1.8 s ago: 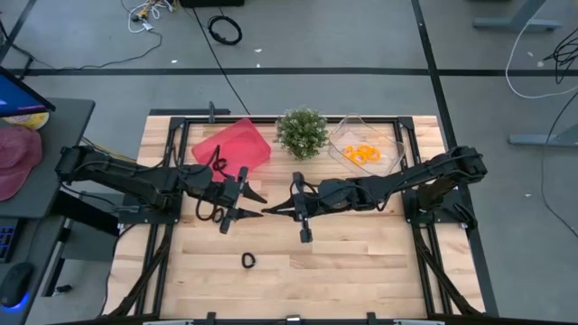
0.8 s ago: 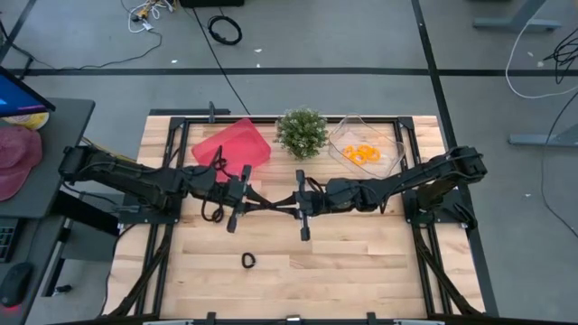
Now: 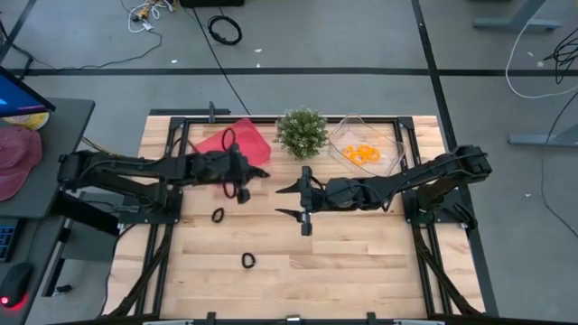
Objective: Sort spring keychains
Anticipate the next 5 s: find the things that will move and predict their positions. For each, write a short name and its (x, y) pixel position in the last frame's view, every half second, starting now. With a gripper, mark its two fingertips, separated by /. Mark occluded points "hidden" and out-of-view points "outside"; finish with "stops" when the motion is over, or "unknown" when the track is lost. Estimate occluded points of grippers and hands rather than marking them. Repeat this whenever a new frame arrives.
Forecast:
black spring coil ring: (266, 174) hidden hidden (235, 150) (236, 150) (237, 155) stops
robot's left gripper: (263, 171)/(263, 172) (231, 146)/(232, 147) (229, 145)/(230, 146) stops
robot's right gripper: (276, 210)/(276, 193) (276, 208)/(276, 193) (276, 208)/(276, 194) (276, 208)/(276, 194) (275, 208)/(276, 193) (275, 207)/(276, 193) (291, 182)/(295, 168) (330, 188)/(328, 174) (358, 173)/(359, 159) (362, 174)/(363, 161) (349, 184)/(351, 172)

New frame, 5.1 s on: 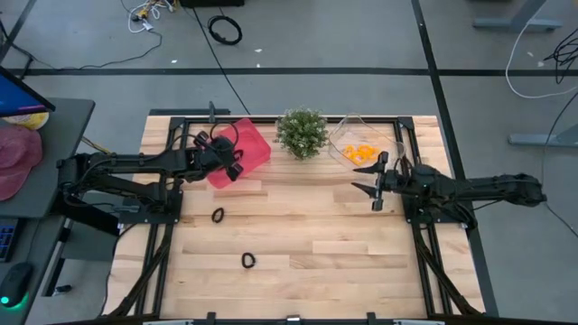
robot's left gripper: (228, 144)/(234, 150) (237, 150)/(242, 156) (254, 171)/(256, 178) (253, 212)/(252, 220) (251, 225)/(249, 234) (247, 235)/(246, 244) (248, 250)/(248, 256) (247, 248)/(247, 255) (248, 251)/(249, 257) (253, 247)/(253, 248) (261, 218)/(261, 218)

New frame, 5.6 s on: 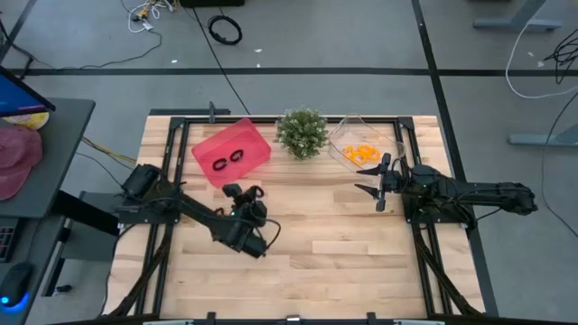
black spring coil ring: (256, 192) (247, 162) (238, 141) hidden hidden hidden (247, 159) stops
robot's left gripper: (255, 187)/(255, 187) (246, 158)/(246, 158) (235, 135)/(236, 136) (237, 135)/(239, 138) (239, 144)/(244, 152) (236, 143)/(243, 152) (237, 177)/(243, 187) (223, 190)/(230, 200) (223, 205)/(230, 214) (221, 215)/(229, 223) (213, 217)/(222, 224)

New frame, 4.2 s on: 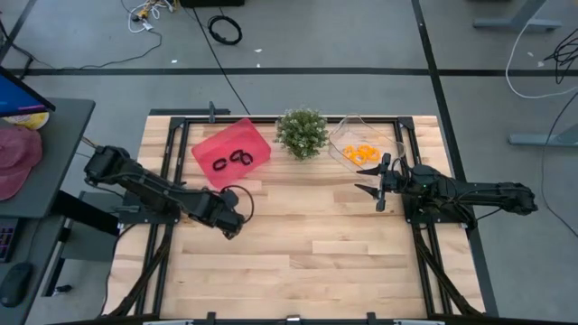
robot's left gripper: (222, 209)/(229, 218) (220, 217)/(228, 226) (212, 217)/(220, 223) (218, 218)/(226, 225) (222, 220)/(223, 220) (224, 219)/(224, 219) (231, 216)/(231, 216) (221, 213)/(225, 217) (220, 217)/(225, 221) (233, 218)/(234, 219) (258, 194)/(259, 194)

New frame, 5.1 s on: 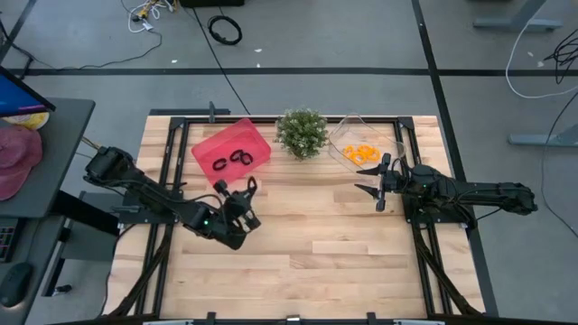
black spring coil ring: (252, 185) (244, 166) (236, 147) (238, 149) stops
robot's left gripper: (255, 189)/(256, 189) (249, 168)/(249, 168) (240, 148)/(240, 148) (239, 146)/(242, 149) (242, 148)/(249, 156) (278, 181)/(279, 192) (281, 186)/(280, 198) (252, 172)/(252, 185) (225, 163)/(227, 176) (225, 173)/(225, 186) (219, 172)/(219, 185)

